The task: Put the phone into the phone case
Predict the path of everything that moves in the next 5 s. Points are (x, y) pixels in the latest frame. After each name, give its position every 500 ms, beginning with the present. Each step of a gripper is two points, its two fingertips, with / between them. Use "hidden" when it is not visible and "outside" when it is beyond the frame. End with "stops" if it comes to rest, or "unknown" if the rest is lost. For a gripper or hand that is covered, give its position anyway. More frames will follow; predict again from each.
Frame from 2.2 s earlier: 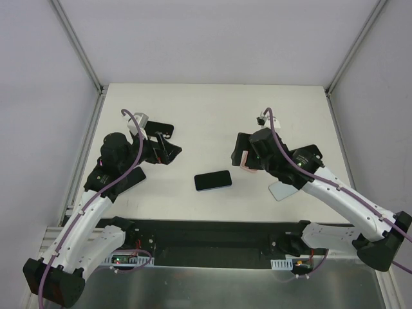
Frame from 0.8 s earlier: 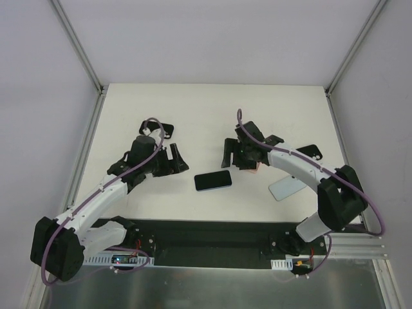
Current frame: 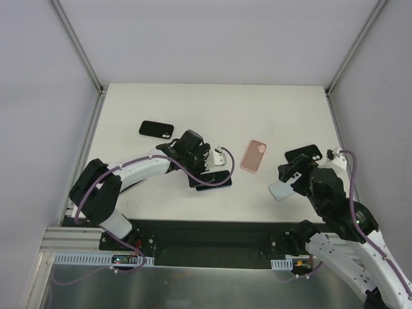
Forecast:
blue-edged phone with black screen: (213, 180) (213, 180) (213, 180) (215, 181) (217, 184) (218, 184) (221, 185) (223, 186) (225, 187) (230, 187) (256, 182)
robot's left gripper: (202, 162)/(205, 184) (206, 167)/(209, 188) (206, 170)/(209, 190) (206, 173)/(211, 188) (209, 177)/(219, 193) (206, 176)/(215, 195) (209, 180)/(216, 193) (214, 185)/(223, 195) (216, 188)/(225, 196) (217, 188)/(228, 197) (221, 174)/(235, 183)
robot's right gripper: (280, 166)/(300, 177) (284, 169)/(304, 180) (285, 170)/(305, 180) (274, 177)/(294, 186) (255, 183)/(271, 192) (258, 183)/(275, 193) (253, 184)/(269, 194) (245, 187)/(255, 195) (234, 189)/(241, 196) (228, 188)/(229, 189) (259, 182)/(259, 183)

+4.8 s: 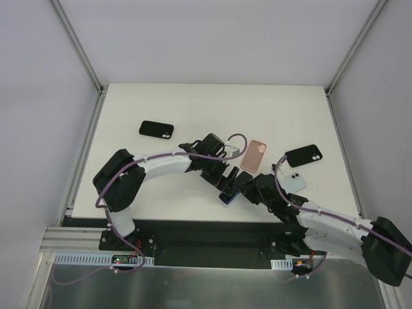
blue-edged phone with black screen: (236, 187) (278, 177) (293, 185) (295, 187) (292, 188) (276, 189) (253, 188) (234, 182) (231, 180) (229, 180) (225, 180)
pink phone case: (254, 156) (254, 156) (254, 156) (254, 156) (249, 162) (235, 173) (224, 180) (222, 181) (224, 182) stops
robot's left gripper: (218, 184)/(232, 194) (234, 148)/(248, 156) (233, 153)/(245, 159) (236, 156)/(245, 161) (243, 164)/(244, 164) (214, 184)/(215, 184) (202, 180)/(205, 180) (205, 182)/(205, 182) (214, 194)/(215, 194) (214, 181)/(214, 181) (215, 182)/(216, 182)
robot's right gripper: (238, 187)/(238, 187) (279, 178)/(280, 178) (296, 187)/(297, 187) (297, 188)/(297, 188) (295, 189)/(296, 189) (278, 189)/(279, 190) (255, 188)/(256, 189) (234, 179)/(235, 179) (232, 178)/(233, 178) (229, 176)/(230, 176) (226, 178)/(226, 178)

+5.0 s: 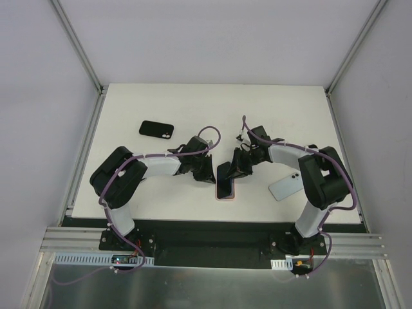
blue-edged phone with black screen: (225, 180) (225, 180) (231, 184) (232, 185) (232, 185) stops
robot's left gripper: (215, 182)/(216, 182) (216, 182)/(216, 182) (221, 189)/(221, 189) (221, 188)/(223, 188) (216, 182)/(224, 182) (219, 185)/(226, 185) (220, 185)/(222, 185) stops
robot's right gripper: (226, 178)/(226, 178) (225, 178)/(226, 178) (225, 180)/(229, 182) (234, 172)/(242, 174) (242, 182)/(245, 182) (233, 186)/(239, 187) (227, 184)/(238, 187) (228, 183)/(239, 187) (226, 183)/(240, 186) (224, 181)/(235, 185) (226, 183)/(235, 188)

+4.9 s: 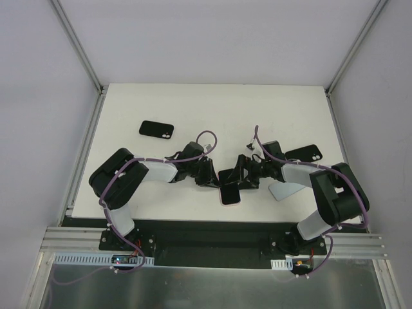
blue-edged phone with black screen: (229, 187) (229, 187) (228, 187) (228, 187) (230, 185) (227, 174) (224, 171) (222, 174) (222, 174) (220, 176) (217, 185)
pink phone case: (229, 187) (229, 188) (228, 187) (228, 187) (230, 186) (227, 174) (224, 171) (222, 174) (222, 174) (220, 176) (217, 185)
robot's left gripper: (220, 186)/(221, 186) (220, 187)/(221, 187) (220, 188)/(222, 187) (220, 188)/(222, 187) (216, 188)/(219, 187) (213, 177)/(218, 177) (220, 172)/(222, 174) (223, 175)/(223, 175) (222, 176)/(222, 176) (221, 176)/(222, 176) (217, 186)/(217, 187)
robot's right gripper: (225, 182)/(236, 187) (227, 183)/(235, 187) (230, 185)/(231, 186) (229, 185)/(232, 186) (233, 184)/(234, 184) (234, 170)/(234, 170) (228, 172)/(228, 172) (227, 181)/(229, 180) (229, 186)/(230, 186) (229, 186)/(230, 186) (233, 178)/(240, 175)

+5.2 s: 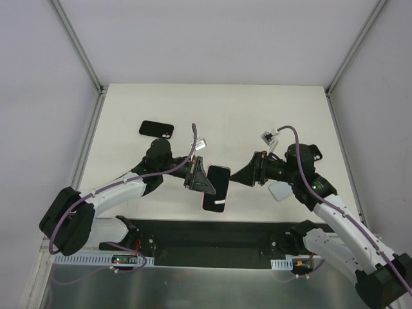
blue-edged phone with black screen: (216, 189) (216, 191) (216, 192) (216, 186) (219, 167) (221, 157) (219, 159) stops
pink phone case: (216, 189) (216, 191) (216, 192) (216, 186) (219, 168) (221, 157) (219, 160) stops
robot's left gripper: (216, 190)/(216, 190) (216, 193)/(216, 194) (217, 193)/(217, 193) (218, 192)/(218, 192) (218, 168)/(220, 168) (222, 158)/(223, 158) (198, 148)/(211, 143) (137, 165)/(150, 149) (120, 157)/(134, 140) (132, 133)/(144, 122) (138, 128)/(152, 123)
robot's right gripper: (230, 177)/(237, 175) (228, 171)/(229, 170) (229, 172)/(229, 171) (230, 171)/(231, 171) (240, 169)/(255, 170) (250, 174)/(268, 176) (253, 175)/(271, 178) (254, 175)/(273, 177) (255, 175)/(274, 177) stops

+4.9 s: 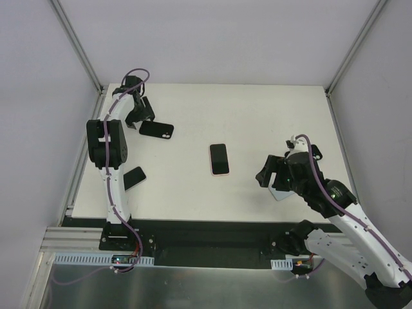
black phone case: (156, 129) (156, 129) (158, 138) (160, 146) (160, 146) (160, 146) (160, 146) (178, 157) (180, 167) (182, 177) (182, 178)
robot's left gripper: (136, 127)/(151, 122) (142, 129)/(153, 126) (147, 148)/(157, 143) (155, 146)/(168, 143) (147, 150)/(155, 147) (149, 151)/(154, 149) (151, 153)/(154, 152) (173, 162)/(173, 162) (172, 181)/(176, 181) (142, 157)/(162, 161) (135, 168)/(146, 183)

